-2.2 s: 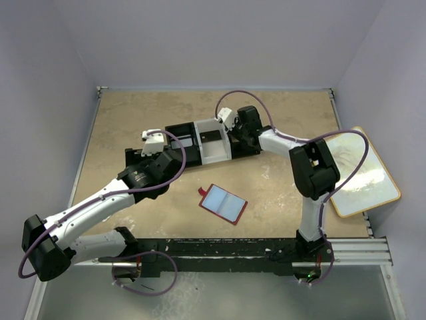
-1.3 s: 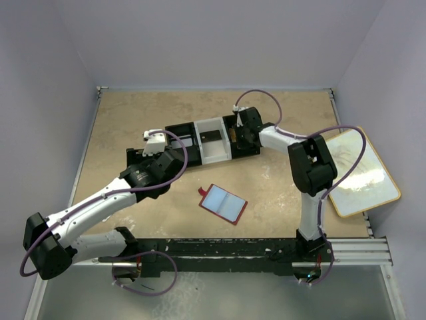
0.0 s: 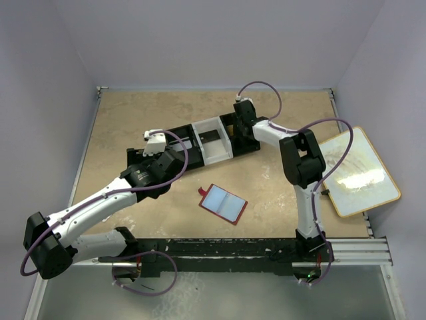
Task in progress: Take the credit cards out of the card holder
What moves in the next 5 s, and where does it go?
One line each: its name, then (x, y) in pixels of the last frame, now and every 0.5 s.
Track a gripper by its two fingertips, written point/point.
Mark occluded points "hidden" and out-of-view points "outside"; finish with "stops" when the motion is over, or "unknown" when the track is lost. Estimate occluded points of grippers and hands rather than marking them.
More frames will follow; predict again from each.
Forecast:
robot's left gripper: (132, 163)/(157, 161) (133, 163)/(158, 161) (139, 165)/(164, 164) (144, 167)/(169, 167) (174, 185)/(195, 186) (192, 193)/(211, 196) (197, 197)/(205, 199) (198, 200)/(204, 201) stops
robot's right gripper: (237, 134)/(237, 134) (244, 126)/(245, 126) (246, 162)/(251, 162) (245, 180)/(250, 180) (237, 190)/(242, 190) (236, 202)/(241, 202) (235, 202)/(240, 202) (228, 196)/(232, 197) (223, 195)/(226, 196) (219, 193)/(222, 194) (209, 191)/(212, 191)

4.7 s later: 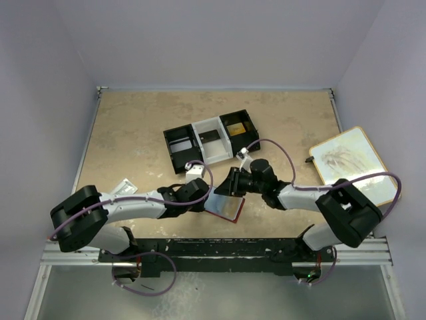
robot's left gripper: (200, 203)/(204, 203) (197, 201)/(201, 201) (197, 198)/(206, 198) (202, 200)/(213, 201) (204, 200)/(218, 202) (207, 199)/(217, 201) stops
robot's right gripper: (214, 191)/(218, 192) (202, 189)/(205, 189) (215, 175)/(220, 175) (228, 203)/(233, 203) (224, 200)/(229, 201) (228, 202)/(233, 202) (236, 205)/(242, 206) (236, 206)/(241, 207) (233, 201)/(238, 202) (233, 198)/(238, 198) (236, 200)/(242, 200)

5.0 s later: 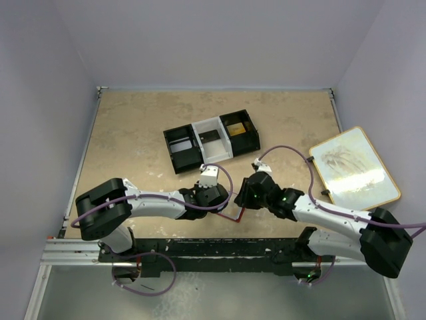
robot's left gripper: (208, 201)/(214, 201) (208, 201)/(214, 201) (208, 201)/(214, 202) (208, 201)/(214, 202) (208, 201)/(214, 202) (208, 201)/(214, 202) (208, 201)/(213, 202) (208, 201)/(213, 202) (208, 201)/(213, 202) (208, 201)/(213, 202) (198, 201)/(204, 202)
robot's right gripper: (235, 200)/(241, 201) (233, 206)/(239, 207) (235, 206)/(240, 208) (234, 206)/(239, 208) (232, 200)/(236, 201) (235, 207)/(240, 208) (232, 206)/(236, 207) (230, 198)/(235, 199) (233, 198)/(238, 199) (228, 195)/(233, 196) (215, 193)/(220, 193)

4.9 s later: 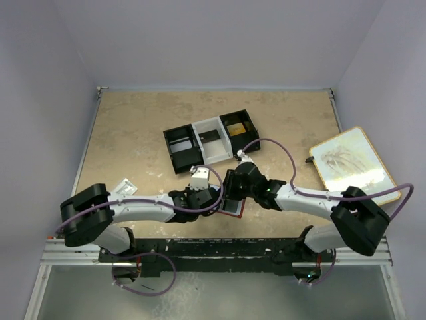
robot's left gripper: (200, 202)/(206, 202) (190, 199)/(197, 198) (186, 195)/(206, 195) (187, 186)/(210, 186) (193, 191)/(214, 193) (199, 191)/(216, 192) (204, 194)/(216, 194) (205, 198)/(211, 198) (205, 198)/(210, 198) (206, 197)/(211, 197) (216, 193)/(221, 193)
robot's right gripper: (217, 193)/(222, 194) (210, 189)/(216, 189) (224, 192)/(231, 193) (225, 200)/(231, 202) (223, 200)/(228, 203) (223, 198)/(226, 200) (222, 196)/(225, 197) (221, 197)/(223, 198) (223, 197)/(223, 197) (226, 199)/(226, 199) (226, 199)/(226, 199)

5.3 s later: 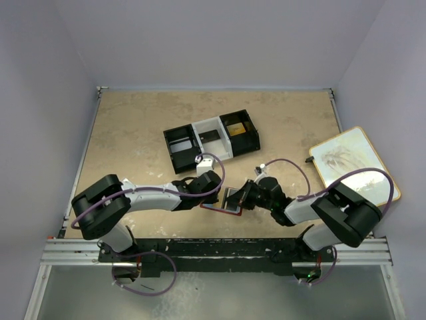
gold card with black stripe: (218, 197) (220, 198) (221, 198) (222, 198) (224, 197) (226, 196) (238, 184) (243, 165) (244, 145) (242, 136) (237, 136)
robot's left gripper: (213, 195)/(217, 195) (213, 195)/(216, 195) (213, 195)/(216, 195) (212, 196)/(214, 196) (212, 196)/(214, 196) (212, 196)/(214, 196) (208, 196)/(211, 196) (195, 187)/(209, 188) (155, 164)/(178, 162) (138, 166)/(162, 163) (138, 166)/(161, 164)
robot's right gripper: (227, 199)/(227, 199) (227, 198)/(229, 198) (225, 196)/(225, 196) (228, 197)/(228, 197) (226, 196)/(228, 197) (225, 197)/(225, 197) (241, 186)/(241, 186) (249, 163)/(249, 163) (251, 146)/(251, 146) (241, 134)/(241, 134) (238, 137)/(238, 137)

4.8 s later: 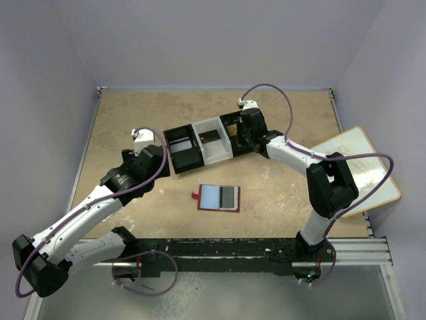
black and white three-compartment tray: (212, 141) (212, 142) (210, 144) (205, 145) stops
gold card: (236, 129) (236, 131) (237, 139) (234, 146) (234, 147) hidden hidden hidden hidden (234, 147) (234, 147)
gold card with black stripe: (238, 135) (235, 137) (233, 145) (234, 145) (233, 145) hidden hidden hidden hidden (235, 146) (235, 146)
silver card: (180, 145) (181, 145) (181, 141) (178, 136) stops
robot's right gripper: (240, 136)/(240, 136) (236, 139)/(236, 139) (232, 149)/(232, 149) (236, 146)/(236, 146) (238, 141)/(238, 141) (238, 143)/(238, 143) (234, 145)/(234, 144) (236, 149)/(237, 147) (239, 149)/(242, 144) (237, 139)/(239, 137) (236, 159)/(239, 158)

